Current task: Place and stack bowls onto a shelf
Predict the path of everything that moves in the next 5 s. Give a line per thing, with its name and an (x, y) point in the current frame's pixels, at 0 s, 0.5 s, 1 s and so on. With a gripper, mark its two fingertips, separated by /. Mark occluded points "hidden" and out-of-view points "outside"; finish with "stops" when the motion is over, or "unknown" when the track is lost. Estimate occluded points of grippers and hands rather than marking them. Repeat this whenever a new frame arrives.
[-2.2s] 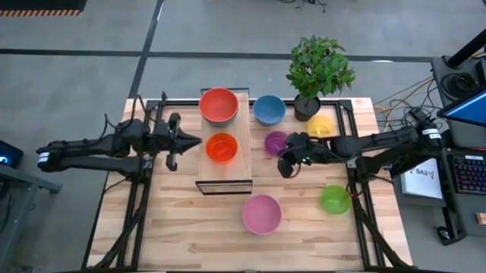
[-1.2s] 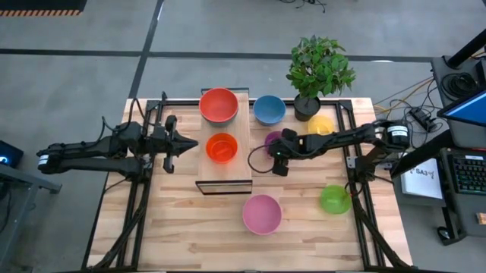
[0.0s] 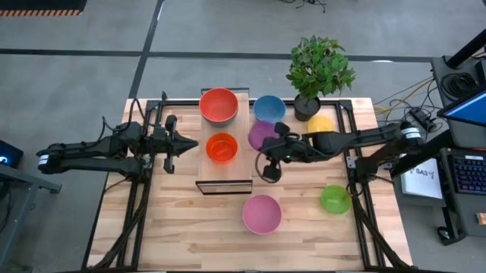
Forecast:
purple translucent bowl: (264, 136) (241, 136) (227, 141) (223, 143) stops
robot's right gripper: (258, 149)/(258, 149) (237, 151)/(237, 151) (225, 159)/(225, 159) (224, 158)/(224, 158) (223, 158)/(223, 154) (223, 159)/(223, 158) (244, 173)/(244, 173) (266, 188)/(266, 187) (266, 198)/(267, 190) (266, 200)/(267, 195) (268, 197)/(268, 197)

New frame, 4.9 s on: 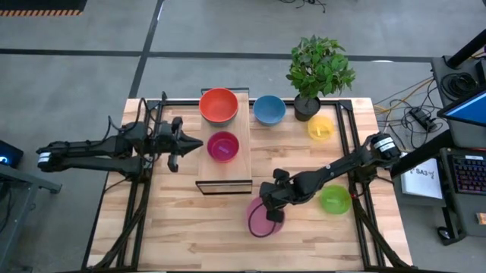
large pink bowl: (266, 215) (273, 213) (256, 176) (232, 121) (221, 95) (222, 99) stops
robot's left gripper: (203, 142)/(203, 142) (203, 141)/(203, 141) (204, 141)/(204, 141) (199, 127)/(199, 127) (195, 114)/(195, 114) (201, 117)/(201, 117) (205, 115)/(205, 115) (212, 117)/(212, 117) (219, 92)/(219, 94) (220, 74)/(222, 83) (218, 77)/(219, 80)
robot's right gripper: (267, 198)/(267, 197) (271, 198)/(271, 198) (258, 152)/(258, 152) (243, 101)/(243, 101) (235, 79)/(235, 79) (230, 81)/(232, 79) (225, 82)/(229, 77) (236, 107)/(236, 104) (260, 139)/(260, 138) (268, 149)/(268, 147) (268, 154)/(268, 152)

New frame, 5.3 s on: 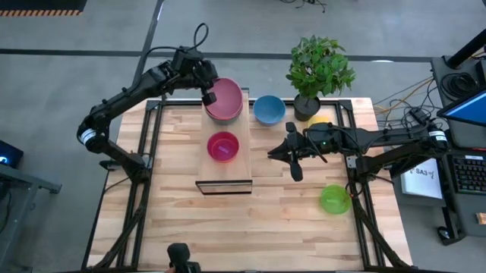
robot's left gripper: (218, 79)/(218, 80) (216, 76)/(216, 76) (208, 82)/(208, 82) (210, 84)/(212, 85) (207, 79)/(210, 83) (216, 82)/(216, 82) (214, 78)/(214, 78) (214, 82)/(214, 82) (210, 96)/(210, 96) (193, 107)/(193, 107) (187, 112)/(187, 112)
robot's right gripper: (268, 155)/(268, 154) (268, 156)/(268, 155) (268, 158)/(268, 156) (269, 161)/(269, 159) (269, 161)/(269, 159) (269, 164)/(269, 162) (269, 166)/(268, 165) (261, 167)/(261, 165) (249, 143)/(249, 141) (236, 102)/(236, 100) (235, 102)/(236, 101)

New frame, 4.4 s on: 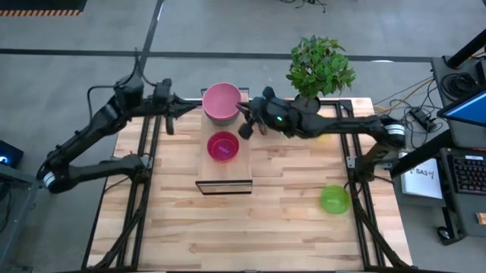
yellow translucent bowl: (320, 127) (320, 127) (320, 127) (320, 127) hidden hidden (320, 127) (320, 128) (295, 135) (259, 136) (233, 139)
robot's left gripper: (197, 105)/(197, 105) (186, 110)/(186, 110) (195, 125)/(195, 125) stops
robot's right gripper: (237, 105)/(238, 103) (233, 103)/(234, 102) (256, 121)/(257, 120) (297, 143)/(298, 142) (310, 139)/(311, 138) (307, 134)/(312, 129) (308, 133)/(313, 129) (312, 135)/(312, 135) (288, 144)/(288, 144) (256, 149)/(256, 149) (233, 157)/(233, 157)

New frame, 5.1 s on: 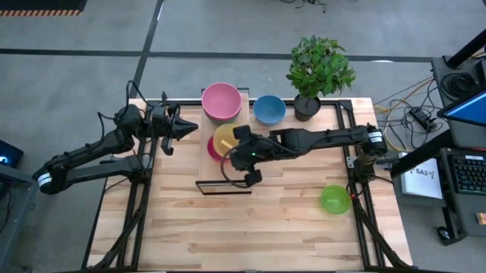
green translucent bowl: (335, 199) (335, 199) (335, 199) (335, 199) (335, 199) (335, 199) (335, 199) (336, 199) (337, 198) (325, 190) (291, 173)
robot's left gripper: (198, 126)/(198, 126) (198, 126)/(198, 126) (198, 127)/(198, 127) (200, 138)/(200, 138) (202, 142)/(202, 142) stops
robot's right gripper: (231, 156)/(231, 156) (227, 154)/(227, 153) (227, 157)/(226, 150) (245, 174)/(243, 168) (264, 186)/(263, 182) (282, 186)/(284, 183) (309, 199)/(312, 197) (317, 197)/(320, 196) (323, 196)/(326, 194) (318, 194)/(318, 194) (284, 184)/(284, 184)

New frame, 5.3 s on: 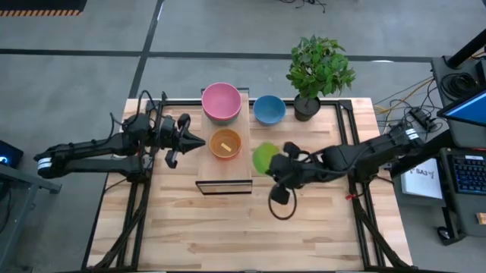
green translucent bowl: (267, 159) (248, 147) (229, 136) (225, 137) stops
blue bowl: (269, 110) (269, 110) (269, 110) (269, 110) (269, 110) (269, 110) (269, 110) (270, 112) (273, 116) (277, 120) (279, 123)
robot's right gripper: (267, 173)/(267, 173) (236, 153)/(236, 153) (230, 148)/(230, 148) (230, 150)/(229, 147) (238, 153)/(238, 148) (258, 149)/(257, 145) (265, 139)/(265, 134) (267, 126)/(268, 119) (268, 124)/(269, 118) (268, 128)/(268, 128) (278, 155)/(278, 155)

